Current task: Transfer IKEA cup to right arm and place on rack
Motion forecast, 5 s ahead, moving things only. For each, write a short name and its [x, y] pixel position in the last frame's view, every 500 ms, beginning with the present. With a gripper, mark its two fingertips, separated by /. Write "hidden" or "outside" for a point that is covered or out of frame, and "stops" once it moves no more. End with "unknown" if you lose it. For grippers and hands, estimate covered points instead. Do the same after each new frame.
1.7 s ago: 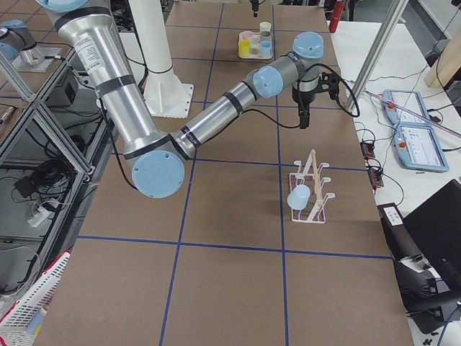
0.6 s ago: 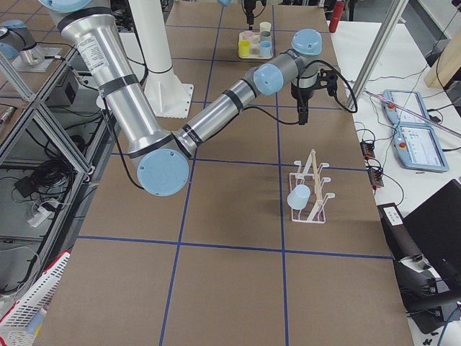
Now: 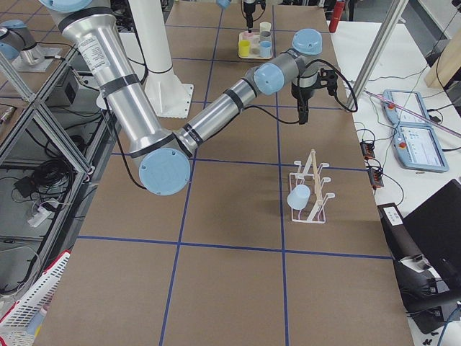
pink cup: [248, 37] [248, 37] [248, 37] [248, 34] [249, 26] [250, 19] [251, 14] hidden hidden [300, 11] [298, 17]
robot's left gripper: [247, 26]/[249, 33] [247, 29]/[248, 35] [248, 31]/[248, 35] [248, 34]/[249, 35] [248, 33]/[248, 33] [246, 20]/[246, 20] [252, 3]/[252, 3] outside outside outside [293, 16]/[293, 16]
robot's right gripper: [300, 104]/[302, 123] [300, 105]/[302, 123] [300, 105]/[302, 124] [300, 105]/[302, 124] [300, 105]/[302, 124] [299, 105]/[301, 124] [299, 104]/[301, 123] [298, 104]/[300, 123] [304, 108]/[306, 126] [313, 97]/[311, 116] [309, 85]/[303, 106]

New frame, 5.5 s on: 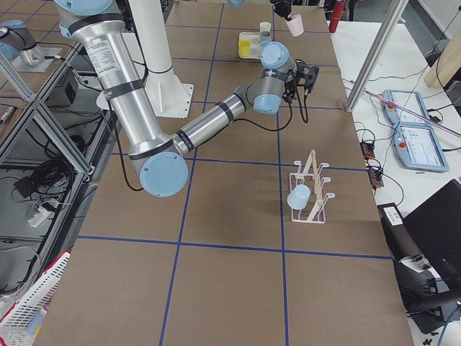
pink cup: [295, 25] [283, 20] [271, 14] [262, 11] [255, 9] [248, 7] [245, 11] [242, 16] [240, 20] stops
robot's left gripper: [285, 26]/[286, 26] [274, 28]/[275, 28] [268, 19]/[268, 18] [251, 17]/[251, 16] [241, 12]/[242, 11] [242, 14]/[242, 14] [238, 22]/[239, 21] [235, 24]/[235, 24] [233, 27]/[234, 26] stops
robot's right gripper: [295, 71]/[287, 91] [282, 57]/[274, 77] [272, 47]/[264, 67] [259, 39]/[253, 60] [245, 30]/[241, 51] [241, 23]/[238, 44] [239, 18]/[237, 39] stops

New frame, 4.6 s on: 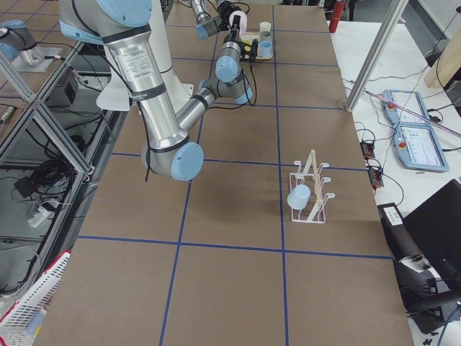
robot's left gripper: [232, 29]/[232, 28] [231, 29]/[232, 29] [231, 29]/[232, 29] [231, 30]/[231, 29] [231, 31]/[231, 30] [230, 31]/[231, 30] [230, 31]/[231, 31] [228, 35]/[234, 28] [224, 38]/[237, 23] [228, 34]/[240, 18] [234, 37]/[241, 19]
robot's right gripper: [238, 18]/[235, 38] [238, 18]/[236, 38] [239, 18]/[236, 39] [240, 19]/[237, 38] [241, 19]/[238, 37] [241, 19]/[238, 37] [241, 20]/[238, 37] [240, 21]/[238, 35] [241, 21]/[239, 35] [246, 24]/[244, 39] [257, 35]/[256, 50]

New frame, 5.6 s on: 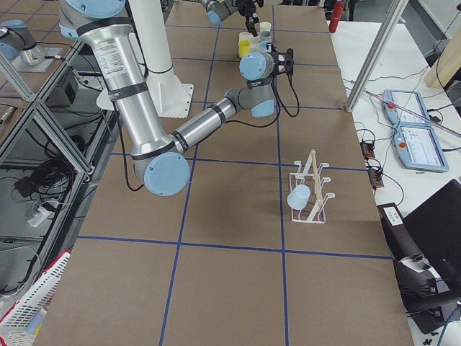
pink cup: hidden [295, 86] [295, 113] [295, 139] [292, 147] [294, 154] [299, 159] [304, 162] [302, 164] stops
robot's left gripper: [256, 35]/[257, 23] [270, 26]/[270, 23] [270, 18]/[269, 19] [269, 13]/[267, 16] stops
robot's right gripper: [277, 55]/[278, 71] [295, 76]/[296, 92] [302, 108]/[304, 123] [299, 127]/[302, 140] [293, 135]/[297, 147] [296, 143]/[300, 155] [303, 148]/[308, 160] [307, 150]/[313, 163] [305, 152]/[311, 166] stops

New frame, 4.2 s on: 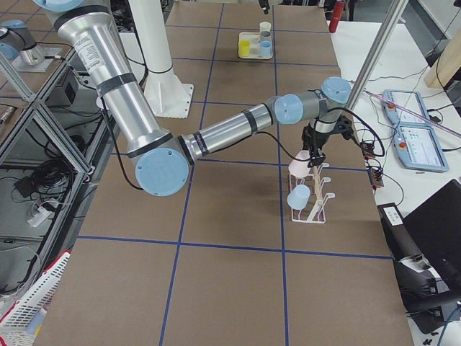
robot's right gripper: [304, 153]/[310, 166] [304, 154]/[309, 167] [303, 155]/[309, 168] [304, 155]/[309, 168] [304, 156]/[310, 169] [305, 155]/[311, 168] [306, 155]/[311, 168] [305, 156]/[311, 169] [305, 158]/[311, 171] [306, 161]/[312, 174] [305, 163]/[310, 176]

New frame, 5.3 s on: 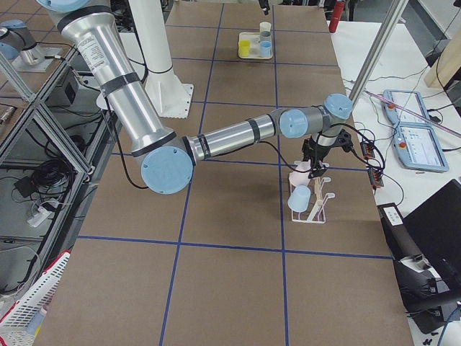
pink cup: [301, 174] [300, 175] [299, 177] [298, 179] [297, 181] stops
robot's left gripper: [268, 10]/[266, 15] [267, 10]/[266, 15] [267, 10]/[266, 15] [267, 10]/[266, 14] [267, 10]/[266, 15] [267, 10]/[266, 15] [267, 10]/[266, 15] [266, 12]/[265, 16] [260, 14]/[258, 20] [255, 16]/[255, 22] [249, 25]/[251, 31]
robot's right gripper: [304, 165]/[309, 177] [302, 167]/[308, 180] [301, 168]/[307, 181] [301, 169]/[307, 182] [301, 169]/[307, 182] [301, 167]/[308, 183] [302, 164]/[310, 183] [311, 154]/[320, 173] [314, 141]/[322, 160] [311, 123]/[316, 142] [303, 109]/[306, 128]

